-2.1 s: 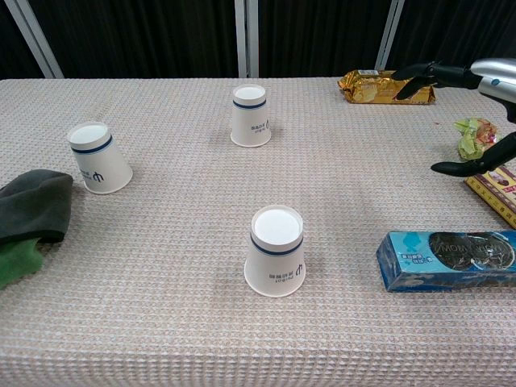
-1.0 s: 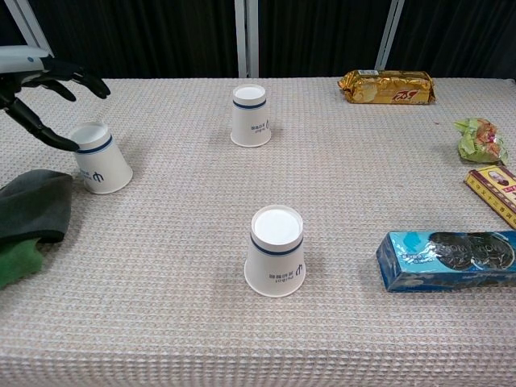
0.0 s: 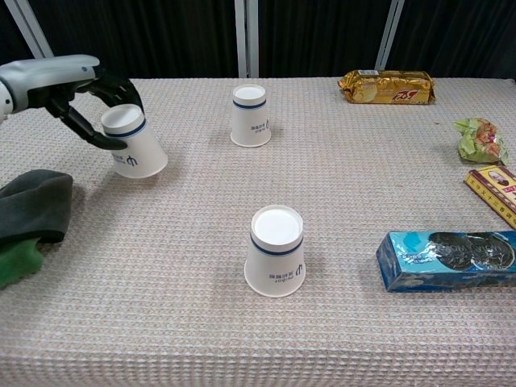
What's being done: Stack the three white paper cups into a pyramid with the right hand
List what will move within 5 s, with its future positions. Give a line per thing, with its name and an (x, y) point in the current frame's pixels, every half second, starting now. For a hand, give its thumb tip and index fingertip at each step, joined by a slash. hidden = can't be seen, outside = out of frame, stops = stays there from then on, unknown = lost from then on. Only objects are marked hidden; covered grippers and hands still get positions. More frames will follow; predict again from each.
white paper cup: (135, 142) (186, 160) (189, 159) (189, 159) (189, 159) (189, 159) (189, 159) (189, 159) (187, 159) (184, 160) (179, 159)
white paper cup: (251, 116) (251, 116) (251, 116) (251, 116) (251, 116) (252, 115) (254, 114) (250, 130) (244, 153) (231, 159) (231, 158)
left robot hand: (127, 146)/(143, 114) (180, 164)/(195, 133) (160, 147)/(181, 90) (51, 138)/(71, 67) (13, 148)/(32, 71) outside outside outside outside outside outside
right robot hand: outside outside outside (390, 96)/(360, 26) (295, 109)/(267, 60) (266, 119)/(245, 87) (252, 114)/(235, 93) (252, 131)/(229, 110) (246, 157)/(221, 133) (231, 163)/(206, 139) (234, 164)/(204, 134)

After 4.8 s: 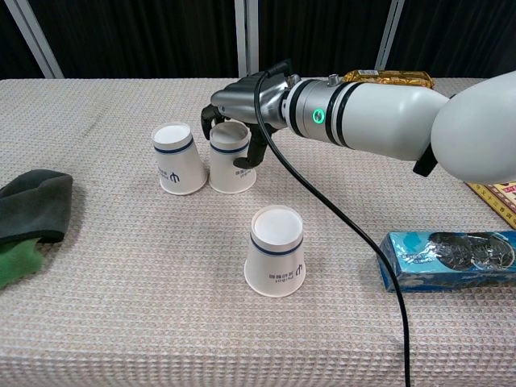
white paper cup: (276, 252) (276, 252) (276, 252) (276, 252) (276, 252) (276, 252) (270, 181) (235, 112) (204, 98) (195, 104) (194, 104)
right robot hand: (234, 163)/(207, 138) (235, 166)/(199, 128) (250, 155)/(201, 98) (313, 194)/(234, 116) (322, 245)/(234, 180) (301, 254)/(237, 217) (288, 180)/(241, 150) (245, 109)/(208, 77) (208, 94)/(174, 65) (198, 100)/(165, 71) (200, 98)/(164, 69)

